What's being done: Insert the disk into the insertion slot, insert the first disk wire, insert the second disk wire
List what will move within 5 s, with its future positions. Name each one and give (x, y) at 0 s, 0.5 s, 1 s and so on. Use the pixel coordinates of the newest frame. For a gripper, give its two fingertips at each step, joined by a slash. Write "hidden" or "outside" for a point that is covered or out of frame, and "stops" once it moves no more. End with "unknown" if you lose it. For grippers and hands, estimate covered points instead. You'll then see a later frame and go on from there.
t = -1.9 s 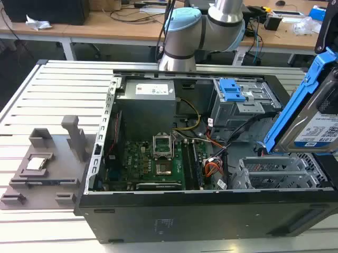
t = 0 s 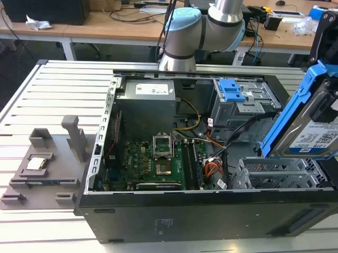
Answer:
hard disk in blue caddy: (325, 114) (323, 116) (321, 119) (319, 121) (317, 123) (315, 126) (314, 128) (312, 130) (310, 132) (309, 134) (308, 135)
gripper: (310, 102)/(321, 116) (308, 105)/(319, 118) (307, 107)/(317, 121) (305, 110)/(315, 124) (302, 113)/(312, 127) (301, 115)/(311, 129) (300, 117)/(309, 131) (298, 119)/(308, 133) (297, 121)/(306, 135) (296, 123)/(305, 137) (295, 124)/(304, 138)

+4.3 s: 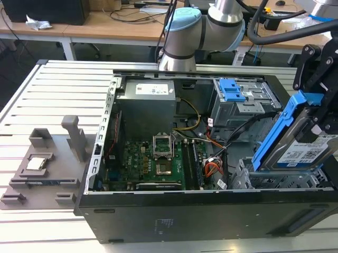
hard disk in blue caddy: (309, 133) (308, 135) (307, 136) (306, 138) (305, 139) (306, 137) (308, 134) (306, 134) (302, 132) (298, 129) (297, 131)
gripper: (296, 122)/(305, 136) (295, 124)/(304, 137) (294, 126)/(303, 139) (292, 128)/(301, 141) (291, 129)/(300, 143) (291, 129)/(300, 143) (295, 125)/(304, 139) (294, 125)/(303, 138) (288, 122)/(297, 135) (285, 120)/(293, 132) (284, 122)/(291, 134)

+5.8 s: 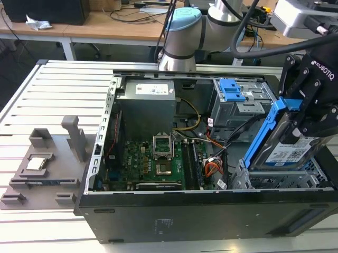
hard disk in blue caddy: (294, 134) (293, 136) (291, 138) (290, 140) (289, 141) (288, 142) (284, 149) (280, 157) (275, 165) (271, 173) (268, 178)
gripper: (281, 126)/(289, 138) (280, 128)/(287, 140) (279, 129)/(286, 142) (278, 132)/(285, 144) (276, 134)/(283, 146) (276, 134)/(283, 147) (275, 132)/(284, 148) (276, 134)/(283, 147) (279, 140)/(279, 141) stops

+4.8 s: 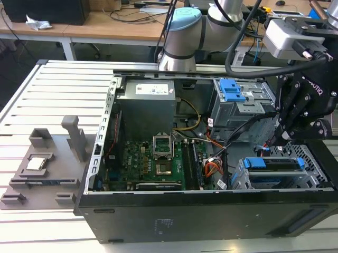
gripper: (279, 140)/(279, 141) (284, 140)/(284, 140) (288, 140)/(288, 140) (289, 141)/(289, 141) (287, 144)/(287, 144) (288, 147)/(289, 147) (292, 150)/(292, 150) (292, 150)/(293, 150) (292, 150)/(293, 150) (292, 150)/(293, 150) (291, 147)/(294, 153)

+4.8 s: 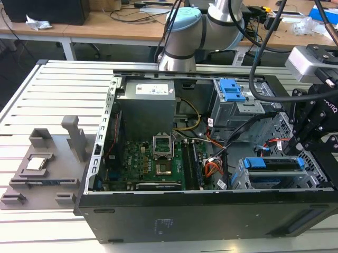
gripper: (292, 149)/(293, 150) (290, 145)/(295, 155) (290, 146)/(296, 155) (290, 146)/(297, 155) (292, 144)/(299, 153) (297, 141)/(304, 150) (303, 139)/(310, 148) (306, 136)/(313, 145) (303, 131)/(310, 139) (300, 131)/(308, 139) (299, 131)/(306, 139)

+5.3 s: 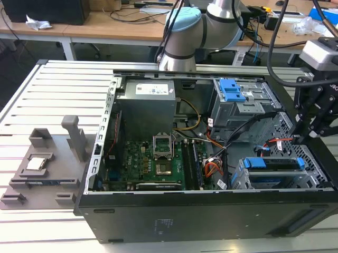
red power cable with black connector: (279, 142) (279, 142) (279, 142) (280, 141) (281, 140) (282, 138) (283, 137) (284, 135) (283, 134) (275, 134) (270, 134)
gripper: (298, 132)/(305, 139) (297, 134)/(303, 142) (297, 135)/(304, 142) (298, 136)/(302, 141) (299, 137)/(301, 140) (299, 137)/(301, 140) (299, 136)/(302, 139) (305, 128)/(308, 131) (307, 127)/(309, 129) (295, 127)/(298, 130) (289, 127)/(291, 130)

